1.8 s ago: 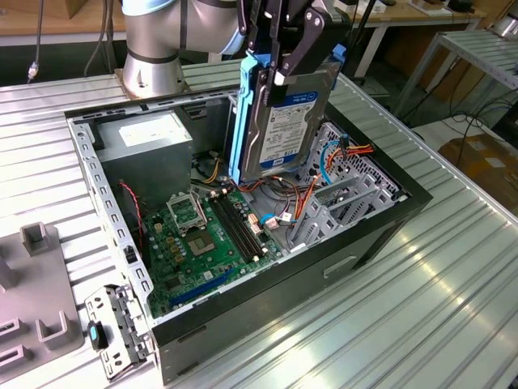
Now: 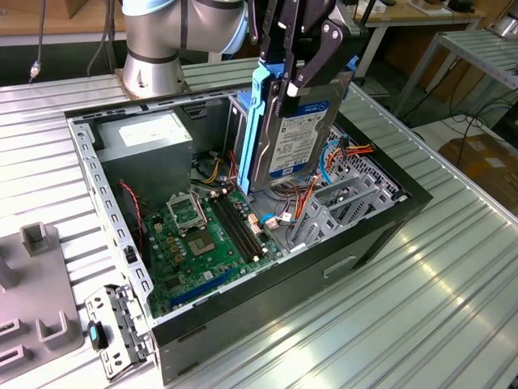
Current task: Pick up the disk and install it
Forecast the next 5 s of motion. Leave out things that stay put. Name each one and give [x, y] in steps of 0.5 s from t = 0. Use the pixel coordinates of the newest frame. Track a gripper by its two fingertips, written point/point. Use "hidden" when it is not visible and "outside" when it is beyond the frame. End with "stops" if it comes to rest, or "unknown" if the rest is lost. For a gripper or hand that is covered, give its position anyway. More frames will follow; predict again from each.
hard disk in blue caddy: [295, 127] [308, 133] [321, 135] [332, 136] [343, 137] [351, 138] [359, 139] stops
gripper: [273, 99]/[287, 114] [287, 105]/[302, 120] [301, 107]/[317, 121] [317, 108]/[332, 122] [331, 111]/[347, 124] [342, 113]/[358, 126] [351, 115]/[367, 128] [352, 116]/[367, 128] [356, 118]/[372, 131] [357, 119]/[373, 131] [351, 116]/[367, 129]

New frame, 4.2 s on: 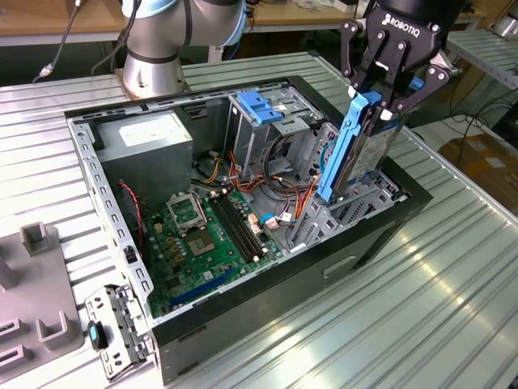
hard disk in blue caddy: [364, 142] [362, 140] [361, 140] [362, 140] [363, 142] [364, 145] [365, 147] [364, 150] [363, 153] stops
gripper: [356, 118]/[372, 131] [356, 120]/[372, 132] [351, 115]/[366, 129] [354, 118]/[369, 132] [356, 119]/[371, 133] [358, 122]/[373, 136] [358, 125]/[374, 139] [357, 128]/[372, 142] [355, 132]/[370, 146] stops

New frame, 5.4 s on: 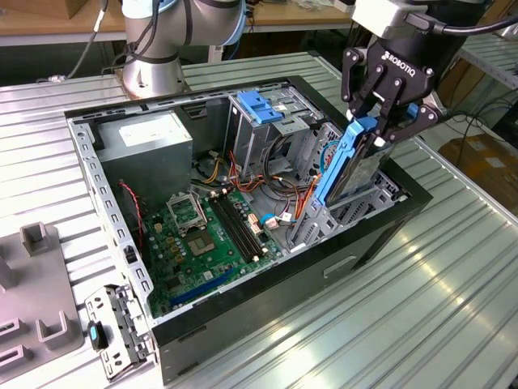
hard disk in blue caddy: [361, 158] [341, 197] [329, 220] stops
gripper: [352, 139]/[366, 152] [351, 140]/[366, 154] [347, 144]/[368, 165] [347, 155]/[363, 171] [351, 166]/[358, 173] [361, 171]/[361, 172] [363, 174]/[364, 174] stops

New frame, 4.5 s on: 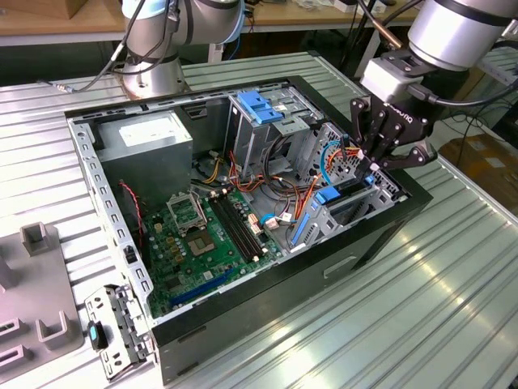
gripper: [363, 173]/[364, 173] [366, 172]/[366, 172] [371, 169]/[372, 170] [376, 167]/[376, 168] [376, 166]/[377, 167] [378, 164]/[379, 164] [379, 162]/[379, 162] [380, 159]/[380, 160] [379, 155]/[380, 155] [378, 151]/[379, 151] [377, 146]/[377, 147]

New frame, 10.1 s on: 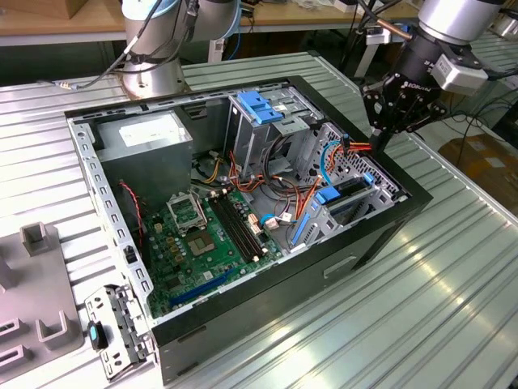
gripper: [375, 144]/[379, 144] [375, 144]/[379, 144] [374, 144]/[378, 145] [374, 144]/[378, 145] [373, 145]/[377, 146] [373, 145]/[377, 147] [369, 147]/[373, 148] [367, 148]/[371, 150] stops

